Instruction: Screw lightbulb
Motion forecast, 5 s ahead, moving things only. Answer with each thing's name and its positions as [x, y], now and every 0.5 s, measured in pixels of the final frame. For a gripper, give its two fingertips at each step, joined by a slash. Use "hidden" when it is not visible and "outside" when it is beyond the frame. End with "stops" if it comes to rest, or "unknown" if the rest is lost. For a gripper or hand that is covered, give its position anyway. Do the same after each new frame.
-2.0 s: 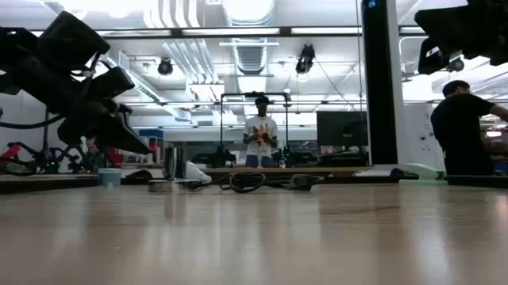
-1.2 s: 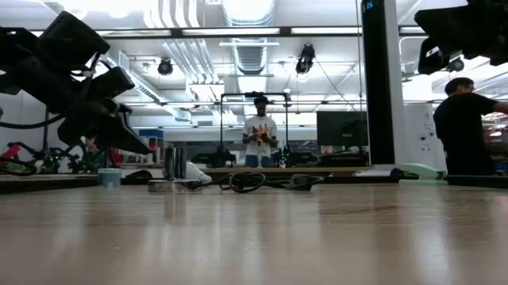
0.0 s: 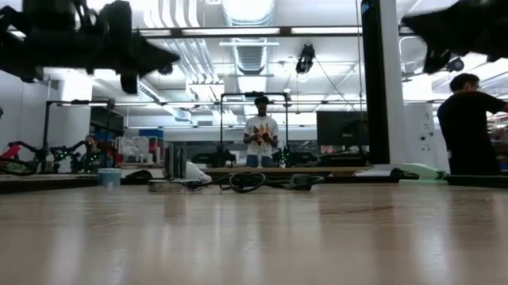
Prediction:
robot's left gripper: [181, 57]/[181, 57] [176, 30]/[176, 30] [189, 72]/[189, 72] [198, 103]/[196, 106] [191, 147]/[185, 150] [199, 155]/[194, 158] [201, 158]/[195, 161] [200, 160]/[194, 163] stops
robot's right gripper: [400, 22]/[400, 22] [389, 42]/[389, 42] [370, 41]/[370, 41] [368, 48]/[368, 48] [370, 62]/[370, 62] [370, 63]/[370, 63] [370, 64]/[370, 64] stops

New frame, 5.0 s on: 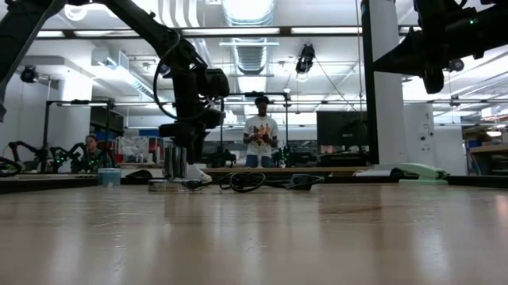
white light bulb: [191, 173] [191, 173] [191, 173] [191, 173] [191, 173] [183, 166] [178, 143] [198, 146] [216, 163] [214, 173] [215, 173]
robot's left gripper: [198, 160]/[191, 163] [199, 161]/[192, 164] [206, 160]/[199, 162] [204, 168]/[191, 172] [204, 174]/[193, 179] [189, 182]/[182, 185] [196, 146]/[190, 150] [190, 121]/[184, 124] [191, 111]/[190, 112] [212, 130]/[208, 134] [205, 164]/[197, 170]

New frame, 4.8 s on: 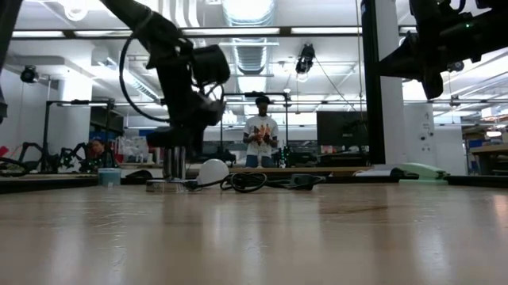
white light bulb: [214, 173] [217, 173] [221, 173] [220, 173] [230, 173] [235, 173] [236, 173] [237, 173] [247, 166] [250, 115] [236, 53]
chrome lamp socket: [173, 171] [180, 171] [182, 171] [181, 171] [191, 170] [193, 170] [193, 170] [193, 170] [196, 170] stops
black power cord: [261, 182] [268, 182] [269, 182] [268, 182] [280, 183] [286, 183] [286, 183] [286, 183] [290, 183] stops
robot's left gripper: [200, 156]/[193, 162] [210, 167]/[202, 173] [209, 158]/[204, 162] [241, 140]/[240, 142] [227, 173]/[226, 173] [213, 161]/[211, 160] [217, 177]/[206, 177] [224, 185]/[214, 186] [231, 177]/[226, 179] [245, 132]/[242, 132] [223, 62]/[222, 59]
robot's right gripper: [369, 72]/[369, 72] [370, 72]/[370, 72] [370, 73]/[370, 73] [370, 73]/[370, 73] [370, 76]/[370, 76] [373, 83]/[373, 83] stops

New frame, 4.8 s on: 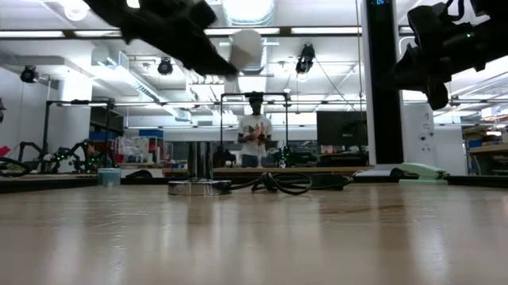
white light bulb: [243, 52] [225, 54] [207, 55] [225, 34] [242, 13] [235, 16] [227, 15] [225, 6] [218, 20] [212, 33] [218, 85]
robot's left gripper: [237, 74]/[236, 72] [205, 86]/[206, 83] [207, 84]/[206, 81] [231, 65]/[229, 61] [246, 45]/[244, 40] [240, 50]/[238, 46] [238, 54]/[236, 49] [237, 46]/[229, 35] [237, 25]/[231, 14] [225, 58]/[224, 53] [206, 89]/[206, 87]
robot's right gripper: [372, 86]/[372, 86] [371, 83]/[371, 83] [364, 83]/[364, 83] [336, 69]/[336, 69] [267, 37]/[269, 43] [228, 14]/[236, 27] [220, 11]/[227, 23] [220, 5]/[226, 17] [212, 13]/[218, 25] [214, 40]/[221, 47] [208, 88]/[211, 91]

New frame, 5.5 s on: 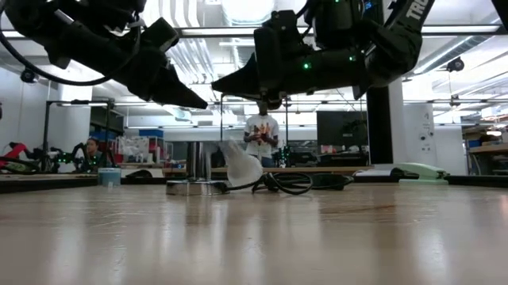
white light bulb: [240, 164] [244, 172] [244, 172] [245, 172] [249, 173] [247, 173] [245, 173] [246, 173] [249, 174] [240, 174] [233, 174]
robot's left gripper: [207, 106]/[207, 106] [206, 111]/[206, 110] [226, 130]/[229, 129] [228, 152]/[236, 156] [236, 159]/[250, 166] [242, 162]/[258, 169] [230, 158]/[241, 168] [227, 173]/[239, 183] [233, 179]/[236, 182] [240, 163]/[241, 164] [223, 164]/[236, 169]
robot's right gripper: [212, 87]/[212, 87] [260, 131]/[261, 131] [280, 150]/[282, 151] [307, 146]/[312, 148] [342, 127]/[346, 133] [356, 136]/[362, 143] [350, 130]/[356, 138] stops

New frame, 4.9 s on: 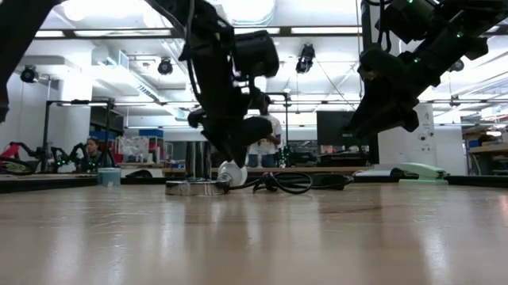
white light bulb: [232, 174] [236, 174] [256, 157] [287, 85] [261, 2] [241, 2] [241, 0] [240, 0] [249, 4] [256, 36] [230, 81]
robot's left gripper: [230, 160]/[241, 165] [218, 181]/[233, 187] [236, 174]/[241, 177] [272, 102]/[277, 102] [263, 28]/[264, 24] [246, 24]/[247, 21] [245, 23]/[246, 19] [246, 31]/[247, 25] [229, 62]/[230, 58] [184, 42]/[186, 38] [183, 46]/[183, 46]
robot's right gripper: [350, 130]/[356, 138] [350, 130]/[356, 138] [350, 129]/[356, 138] [327, 80]/[329, 94] [293, 38]/[293, 46] [236, 10]/[245, 21] outside/[237, 4] outside [228, 12]/[234, 21] [253, 39]/[256, 49] [200, 90]/[205, 99]

